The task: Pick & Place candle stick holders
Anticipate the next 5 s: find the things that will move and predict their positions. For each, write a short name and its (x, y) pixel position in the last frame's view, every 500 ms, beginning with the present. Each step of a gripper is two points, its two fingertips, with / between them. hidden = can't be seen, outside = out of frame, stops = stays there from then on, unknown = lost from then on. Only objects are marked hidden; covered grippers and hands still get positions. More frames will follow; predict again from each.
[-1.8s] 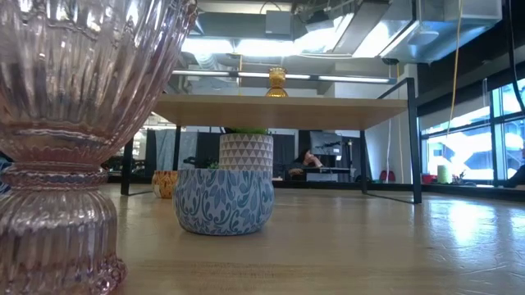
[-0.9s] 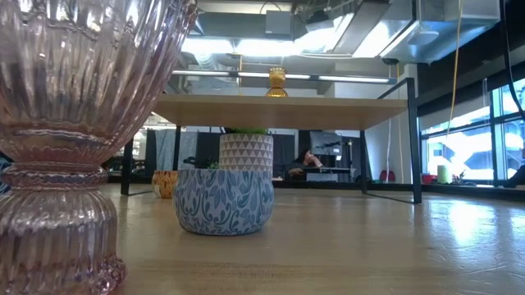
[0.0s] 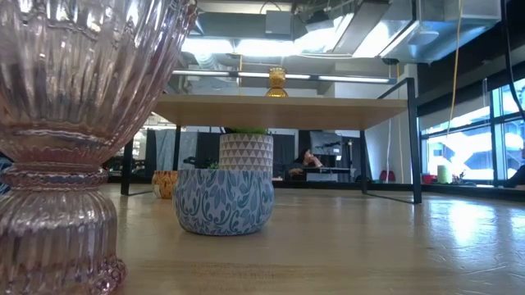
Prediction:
pink ribbed glass candle holder: hidden hidden (324, 10) (317, 54) (320, 72) (326, 83) (329, 89) (327, 89) (328, 90) (328, 90) (335, 92)
robot's right gripper: outside outside outside (322, 35)/(323, 36) (324, 48)/(326, 49) (333, 69)/(334, 69) (329, 75)/(330, 75) (328, 75)/(329, 76) (329, 77)/(329, 77) (329, 77)/(329, 77) (337, 87)/(337, 87)

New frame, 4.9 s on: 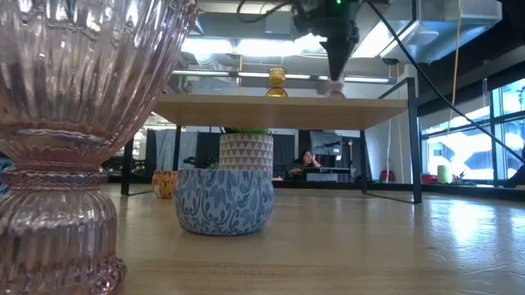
robot's left gripper: outside outside outside outside outside outside outside outside outside (121, 110)/(121, 102) (203, 102)/(206, 100)
robot's right gripper: (333, 84)/(334, 84) (335, 85)/(336, 85) (334, 85)/(335, 85) (334, 87)/(336, 86) (333, 85)/(335, 83) (323, 67)/(326, 66) outside/(310, 4) outside outside outside outside

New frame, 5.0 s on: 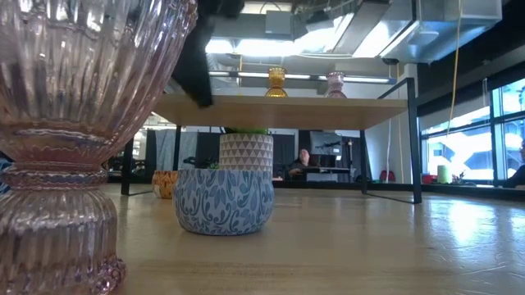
robot's left gripper: (203, 102)/(206, 100) (181, 142)/(179, 147) (182, 150)/(179, 157) (166, 154)/(157, 162) (188, 156)/(183, 166) (184, 158)/(180, 168) (182, 167)/(180, 173) (172, 186)/(172, 186) (178, 135)/(178, 135) (181, 130)/(181, 130) (173, 164)/(173, 165)

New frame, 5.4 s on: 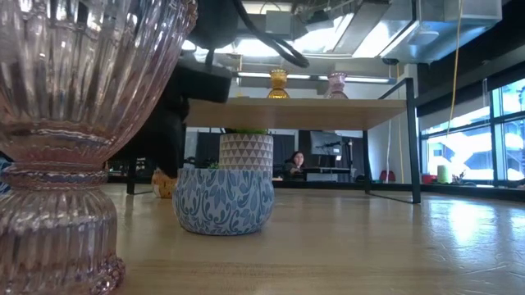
orange speckled round candle holder: (170, 184) (170, 184) (182, 174) (194, 163) (249, 81) (273, 60) (272, 76) (276, 82) (280, 87) stops
robot's left gripper: (176, 162)/(174, 171) (174, 177)/(172, 188) (179, 180)/(179, 185) (197, 152)/(197, 152) (267, 26)/(267, 26) (273, 52)/(273, 52) (278, 70)/(278, 70) (284, 79)/(284, 79) (287, 77)/(288, 76) (285, 72)/(287, 68) (302, 13)/outside

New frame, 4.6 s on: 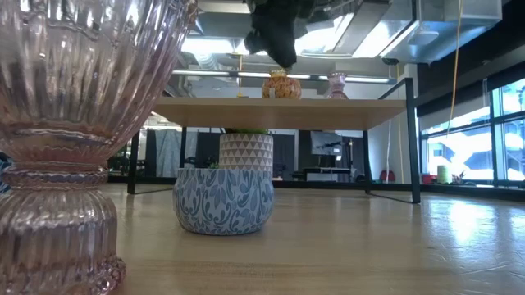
robot's left gripper: (287, 66)/(291, 60) outside outside outside outside outside outside (273, 30)/(277, 24) (245, 40)/(248, 34) (195, 31)/(193, 23) (148, 38)/(147, 27)
robot's right gripper: outside outside outside outside outside outside outside outside outside/(366, 2) outside/(342, 17) outside/(348, 14)

